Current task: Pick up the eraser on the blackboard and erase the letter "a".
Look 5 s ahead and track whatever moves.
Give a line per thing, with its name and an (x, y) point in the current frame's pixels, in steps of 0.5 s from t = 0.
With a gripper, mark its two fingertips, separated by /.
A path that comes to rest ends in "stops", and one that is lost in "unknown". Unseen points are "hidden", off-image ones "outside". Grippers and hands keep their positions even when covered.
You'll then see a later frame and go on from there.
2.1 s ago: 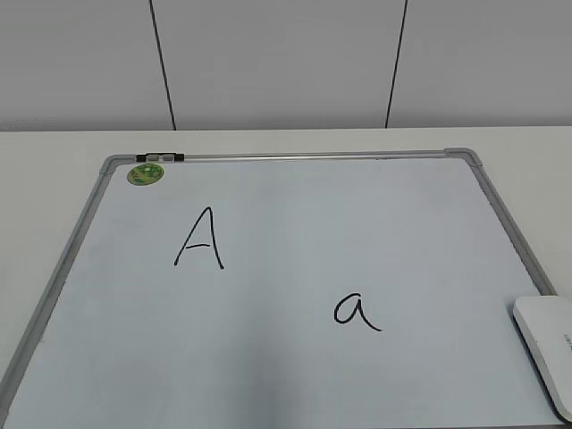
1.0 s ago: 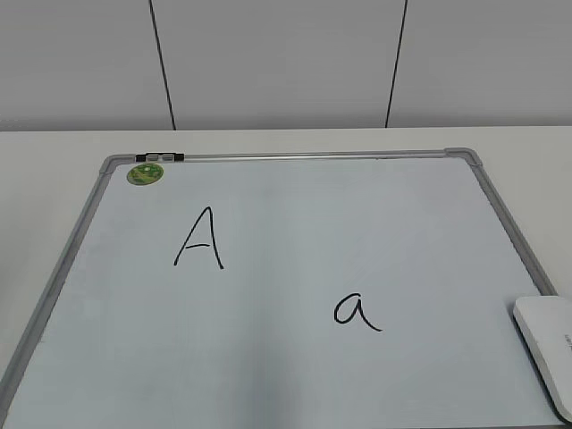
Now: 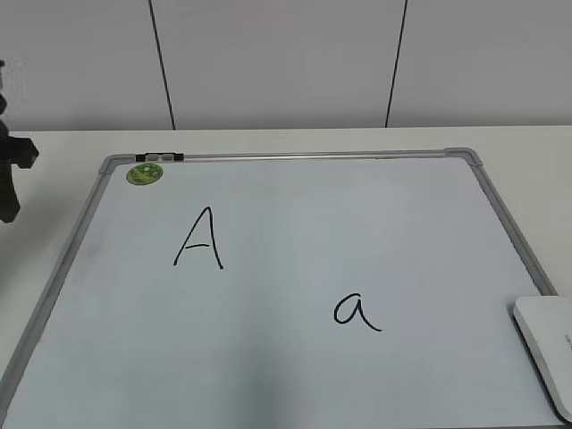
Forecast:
robot's left gripper: (28, 191)/(52, 192) (62, 205)/(83, 206) (85, 215)/(105, 215) (92, 240)/(111, 240) (103, 241)/(105, 241) stops
robot's right gripper: outside outside outside outside outside outside outside outside (559, 347)/outside (532, 361)/outside (530, 364)/outside

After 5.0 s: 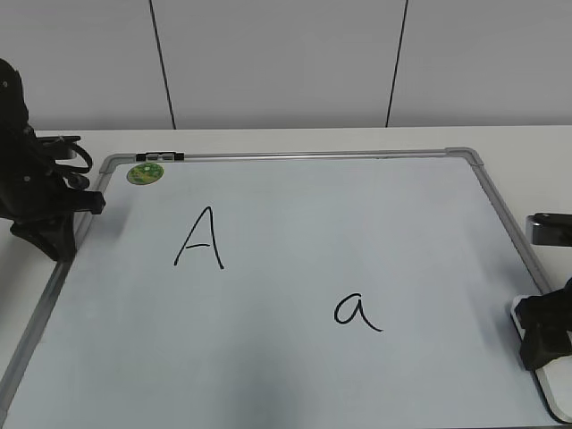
white board eraser: (561, 357) (557, 348) (528, 310) (455, 294) (411, 294) (367, 299) (332, 318) (367, 301) (407, 252) (447, 204) (511, 216)
robot's right gripper: (530, 364)/outside (532, 364)/outside (506, 311)/(553, 308) (424, 293)/(466, 285) (373, 293)/(410, 284) (339, 305)/(376, 291) (294, 327)/(332, 312) (340, 313)/(377, 294) (400, 293)/(439, 278) (398, 204)/(442, 194) (501, 222)/(553, 210)

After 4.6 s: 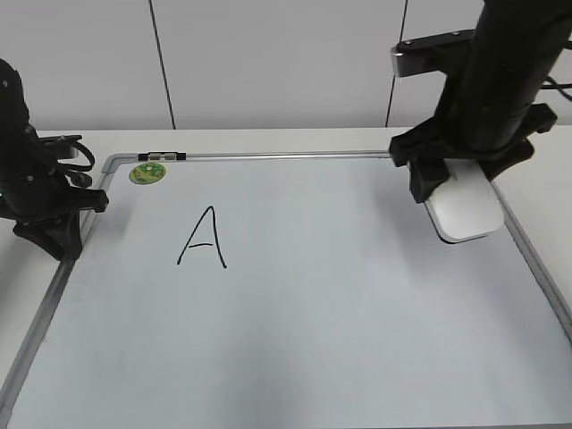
white board eraser: (455, 195) (525, 222) (561, 252) (557, 277) (547, 273) (532, 262) (512, 246) (514, 245) (510, 247) stops
robot's left gripper: (105, 240)/(115, 240) (105, 240)/(115, 240) (106, 240)/(116, 240) (106, 240)/(116, 240) (106, 240)/(117, 240) (107, 240)/(117, 240) (107, 240)/(118, 240) (107, 240)/(118, 239) (107, 240)/(118, 240) (106, 240)/(119, 240) (66, 219)/(120, 220)
robot's right gripper: (414, 192)/(460, 180) (515, 227)/(568, 216) (535, 260)/outside (533, 273)/outside (524, 264)/(570, 259) (502, 248)/(546, 245) (483, 242)/(524, 239) (488, 246)/(529, 246) (481, 245)/(531, 244) (490, 210)/(542, 208) (506, 172)/(562, 171)

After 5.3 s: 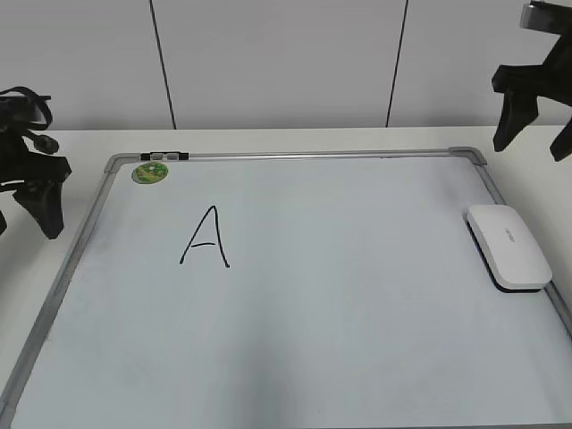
robot's left gripper: (44, 214)/(95, 215) (5, 203)/(45, 206) outside outside stops
robot's right gripper: (502, 146)/(552, 153) (496, 156)/(548, 163) outside outside stops

